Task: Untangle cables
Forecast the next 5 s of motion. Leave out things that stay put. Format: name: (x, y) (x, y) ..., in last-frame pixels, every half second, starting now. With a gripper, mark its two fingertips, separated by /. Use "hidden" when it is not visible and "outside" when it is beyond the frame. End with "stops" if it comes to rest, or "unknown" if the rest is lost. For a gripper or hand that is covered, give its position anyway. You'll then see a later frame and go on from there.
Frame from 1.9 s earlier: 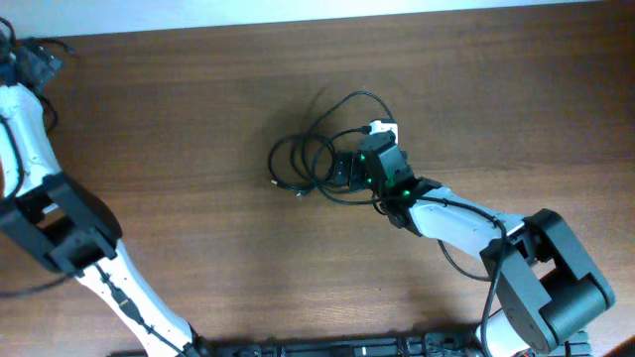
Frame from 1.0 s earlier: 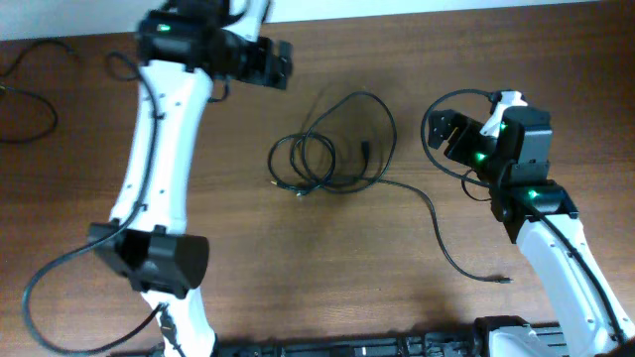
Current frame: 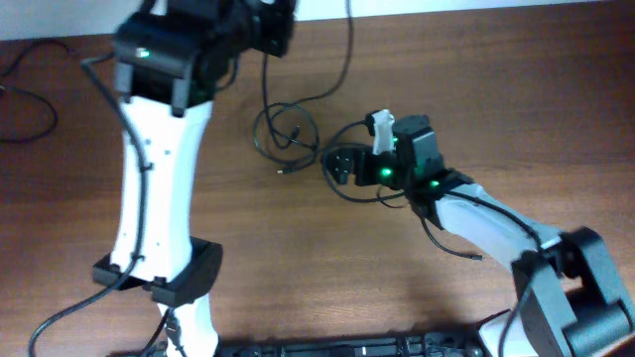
black cable with black plugs: (300, 91) (260, 99) (226, 113) (200, 136) (189, 138) (187, 136) stops
thin black cable with metal-tipped plugs: (345, 167) (337, 179) (332, 186) (332, 186) (332, 186) (332, 186) (332, 186) (332, 186) (332, 186) (342, 178) (342, 178)
robot's left gripper: (286, 4)/(286, 4) (222, 57)/(222, 57) (141, 41)/(141, 41) (158, 126)/(158, 126) (98, 108)/(126, 102) (163, 170)/(194, 142) (196, 202)/(199, 197) (144, 187)/(181, 150) (136, 192)/(169, 151) stops
robot's right gripper: (324, 158)/(356, 156) (322, 160)/(356, 158) (332, 176)/(368, 177) (332, 177)/(368, 178) (333, 170)/(369, 171) (335, 175)/(372, 177) (336, 177)/(372, 178) (250, 222)/(274, 186) (234, 210)/(234, 209) (318, 136)/(332, 128) (240, 213)/(250, 198)

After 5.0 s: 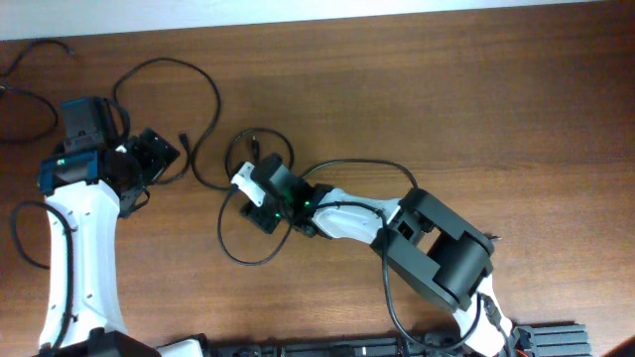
black cable with black plugs: (183, 133) (183, 133) (183, 133) (188, 129) (185, 126) (177, 123) (169, 121) (150, 130) (142, 134) stops
thin black cable with metal-tipped plugs: (342, 178) (346, 170) (347, 167) (360, 165) (375, 164) (392, 164) (409, 164) stops
robot's left gripper: (137, 194)/(169, 154) (137, 194)/(169, 154) (137, 194)/(169, 154) (137, 194)/(170, 153) (137, 194)/(169, 153) (221, 114)/(261, 102) (252, 126)/(252, 126) (131, 130)/(154, 124) (166, 103)/(203, 91) (222, 105)/(268, 103) (221, 105)/(267, 103)
robot's right gripper: (240, 213)/(250, 198) (299, 112)/(299, 112) (320, 135)/(346, 118) (263, 170)/(270, 155) (339, 106)/(358, 99) (397, 98)/(442, 96) (398, 107)/(443, 105) (391, 109)/(434, 107) (388, 110)/(431, 108) (395, 100)/(422, 137) (354, 133)/(379, 107)

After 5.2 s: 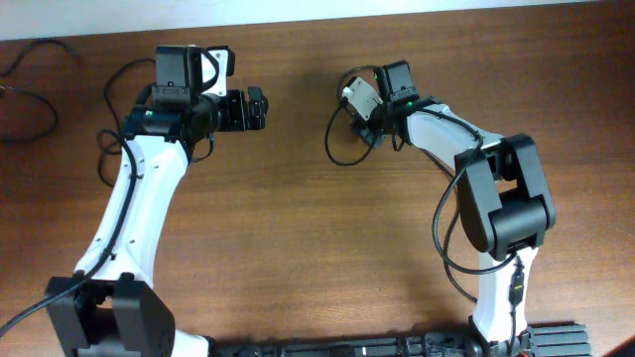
thin black cable with metal-tipped plugs: (409, 164) (327, 114) (325, 228) (327, 228) (332, 226) (261, 170) (169, 104) hidden (93, 243) (69, 244) (117, 252)
robot's left gripper: (221, 105)/(267, 103) (131, 94)/(179, 78) (113, 114)/(159, 93) (256, 173)/(280, 202) (286, 215)/(286, 216) (255, 132)/(255, 132) (10, 126)/(10, 126) outside (75, 191)/(75, 191) (45, 187)/(45, 187) (64, 177)/(98, 137)
robot's right gripper: (354, 127)/(363, 116) (274, 14)/(274, 14) (252, 118)/(252, 118) (420, 67)/(467, 78) (427, 64)/(474, 76) stops

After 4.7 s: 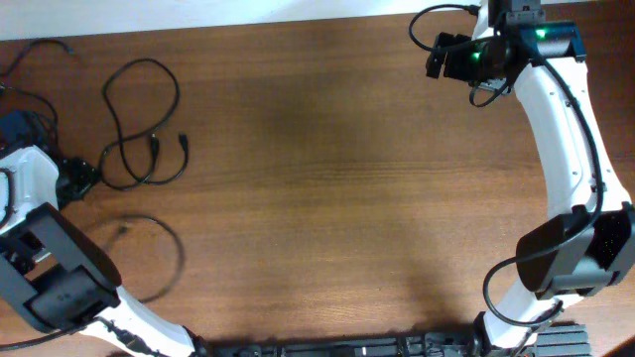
thin black cable with metal-tipped plugs: (114, 248) (120, 255) (124, 259) (124, 249) (120, 211) (68, 138) (49, 192) (40, 206) (35, 216) stops
robot's left gripper: (50, 222)/(87, 187) (127, 198)/(166, 183) (151, 208)/(184, 229) (121, 232)/(150, 247) (83, 170)/(83, 170) outside outside (76, 302)/(38, 274) (101, 134)/(151, 110) (141, 248)/(202, 236) (138, 318)/(205, 319)

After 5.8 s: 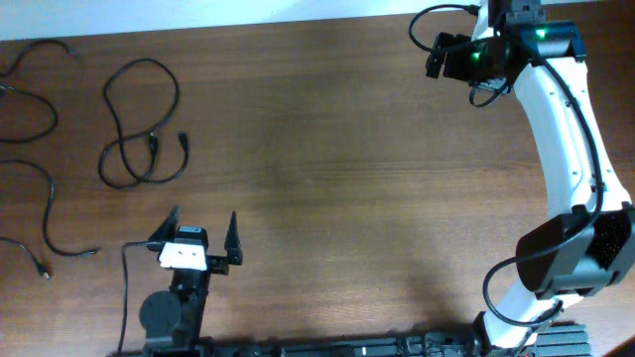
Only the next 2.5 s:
robot's right gripper: (428, 64)/(474, 76) (428, 64)/(474, 76) (437, 61)/(488, 65) (508, 128)/(572, 132) (472, 189)/(523, 193) (464, 191)/(517, 190)

